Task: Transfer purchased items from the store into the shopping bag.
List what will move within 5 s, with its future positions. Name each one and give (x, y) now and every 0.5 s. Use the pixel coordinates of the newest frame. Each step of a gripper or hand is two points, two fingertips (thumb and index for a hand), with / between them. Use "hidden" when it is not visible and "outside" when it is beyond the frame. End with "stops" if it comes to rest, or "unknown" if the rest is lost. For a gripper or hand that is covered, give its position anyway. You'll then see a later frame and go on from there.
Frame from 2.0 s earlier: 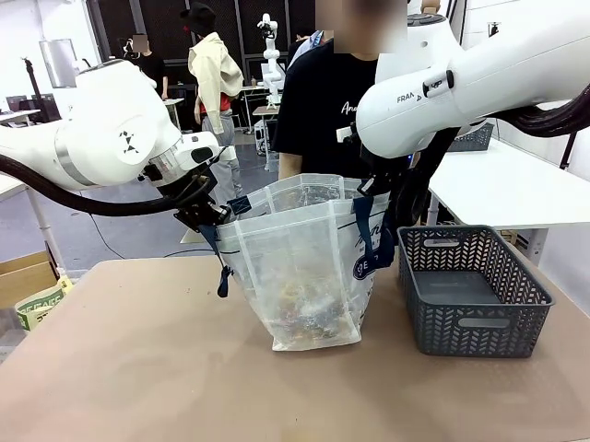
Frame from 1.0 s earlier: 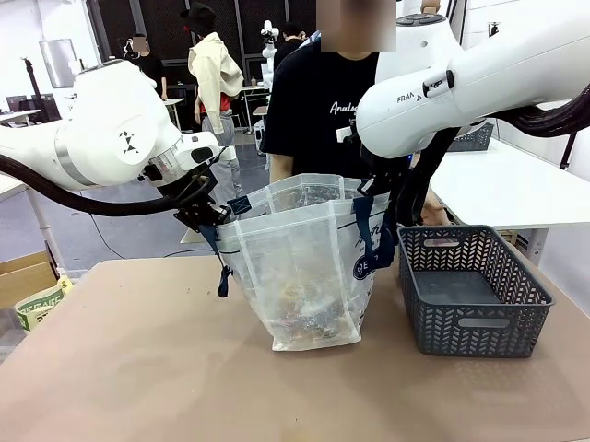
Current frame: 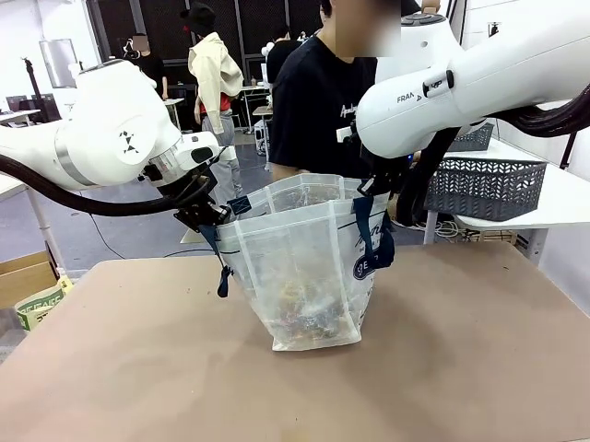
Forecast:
translucent shopping bag with blue handles: (302, 260) (305, 258) (308, 258) (313, 259) (316, 258) (318, 259) (321, 261) stops
dark gray plastic basket: (482, 188) (489, 169) (510, 164) (522, 169) stops
dark gray plastic basket: (458, 135) (458, 135) (458, 135) (458, 135) (458, 135) (458, 135) (458, 135) (458, 135) (458, 135) (460, 142) (468, 147)
hand on the left: outside (462, 163)/(471, 173) (491, 157)/(501, 167) (500, 163)/(511, 173) (483, 166)/(496, 172) outside (394, 251)/(399, 260) (401, 247)/(403, 258) (403, 246)/(404, 257) (400, 245)/(400, 256) (398, 244)/(398, 256)
hand on the right: (418, 159)/(426, 172) outside (454, 164)/(465, 172) (457, 164)/(469, 172) (425, 152)/(436, 156) outside outside outside (431, 120)/(437, 126) (442, 130)/(447, 140) (452, 136)/(456, 147)
robot's left gripper: (224, 246)/(224, 246) (231, 241)/(231, 241) (252, 231)/(251, 231) (276, 226)/(275, 226) (282, 226)/(281, 226) (293, 228)/(293, 228) (306, 224)/(305, 224) (309, 221)/(309, 221) (317, 201)/(311, 202) (328, 194)/(308, 200) (334, 193)/(304, 203)
robot's right gripper: (380, 214)/(380, 214) (381, 216)/(381, 216) (371, 216)/(370, 216) (348, 215)/(347, 215) (340, 213)/(339, 213) (338, 214)/(337, 214) (331, 213)/(331, 213) stops

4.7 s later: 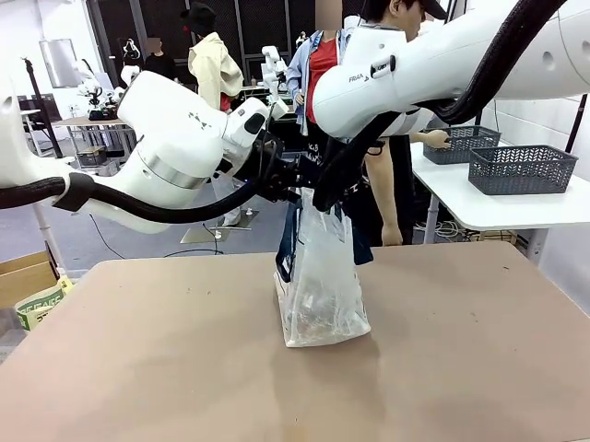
dark gray plastic basket: (461, 145) (473, 148) (486, 151) (490, 153) stops
hand on the left: (398, 244)/(398, 256) (397, 244)/(397, 256) (397, 243)/(396, 255) (394, 244)/(393, 256) (387, 247)/(385, 259) (385, 249)/(383, 260) outside outside outside outside (350, 234)/(350, 245)
hand on the right: (446, 134)/(451, 146) (456, 137)/(460, 149) (466, 140)/(468, 152) outside outside outside outside outside outside outside outside
robot's left gripper: (331, 194)/(305, 202) (336, 195)/(305, 205) (340, 205)/(309, 218) (342, 202)/(309, 217) (346, 204)/(312, 220) (344, 199)/(310, 214) (344, 202)/(310, 218) (348, 208)/(313, 223) (354, 221)/(328, 230) (335, 232)/(325, 235) (312, 230)/(311, 230)
robot's right gripper: (329, 214)/(328, 214) (327, 215)/(327, 215) (324, 218)/(324, 218) (322, 225)/(321, 225) (325, 218)/(324, 218) stops

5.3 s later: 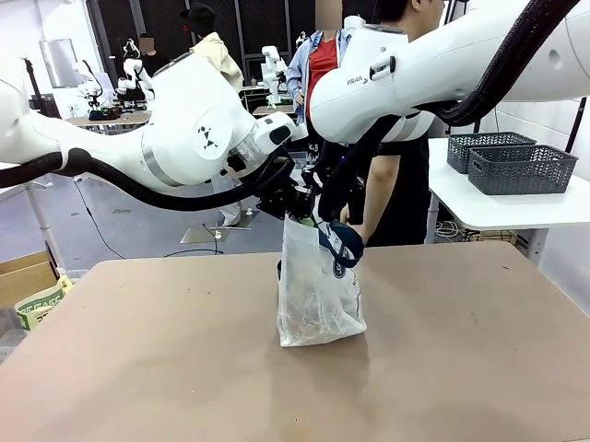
translucent shopping bag with blue handles: (321, 265) (321, 265) (320, 264) (319, 262) (319, 262) (319, 262) (319, 262) (317, 261) (305, 260) (249, 245) (190, 227)
robot's left gripper: (311, 229)/(310, 229) (312, 230)/(311, 230) (312, 231)/(311, 231) (312, 231)/(311, 231) (312, 231)/(311, 231) (312, 231)/(311, 231) (312, 231)/(311, 231) (312, 231)/(311, 231) (292, 224)/(291, 224) (239, 194)/(238, 194) (172, 178)/(171, 177)
robot's right gripper: (322, 213)/(321, 213) (322, 214)/(321, 214) (323, 214)/(319, 213) (342, 191)/(316, 183) (376, 172)/(338, 160) (411, 189)/(388, 187) (418, 204)/(401, 209) stops

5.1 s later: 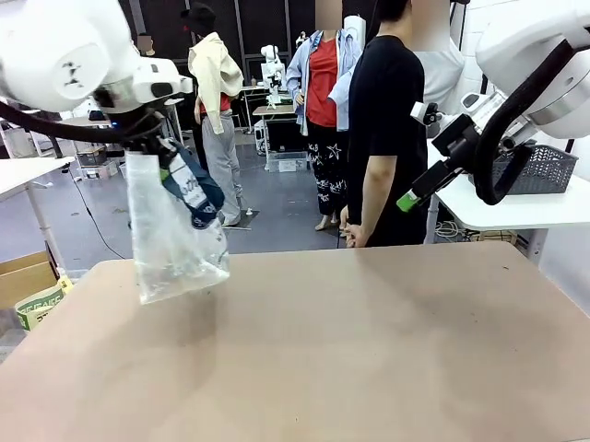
translucent shopping bag with blue handles: (178, 224) (111, 236) (82, 265) (75, 285) (75, 286) stops
robot's left gripper: (158, 177)/(157, 176) (96, 197)/(95, 196) (66, 227)/(65, 226) (59, 243)/(58, 243) (60, 248)/(59, 247) (60, 248)/(59, 247) (62, 249)/(57, 246) (66, 248)/(41, 234) (67, 239)/(26, 215) (70, 222)/(29, 199) (84, 203)/(45, 181)

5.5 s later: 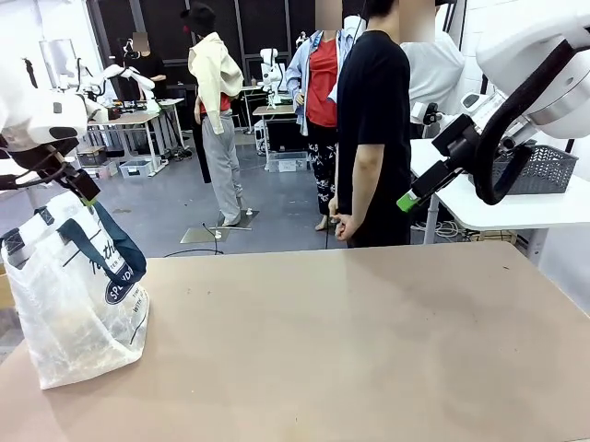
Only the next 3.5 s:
robot's left gripper: (88, 203)/(52, 180) (86, 199)/(49, 177) (86, 200)/(49, 177) (105, 212)/(72, 195) (137, 228)/(115, 220) (163, 231)/(149, 221) (168, 237)/(158, 223) (168, 237)/(157, 223)
robot's right gripper: (416, 203)/(400, 207) (416, 203)/(400, 207) (416, 203)/(400, 207) (408, 203)/(395, 206) (411, 206)/(405, 214) (411, 204)/(411, 219) stops

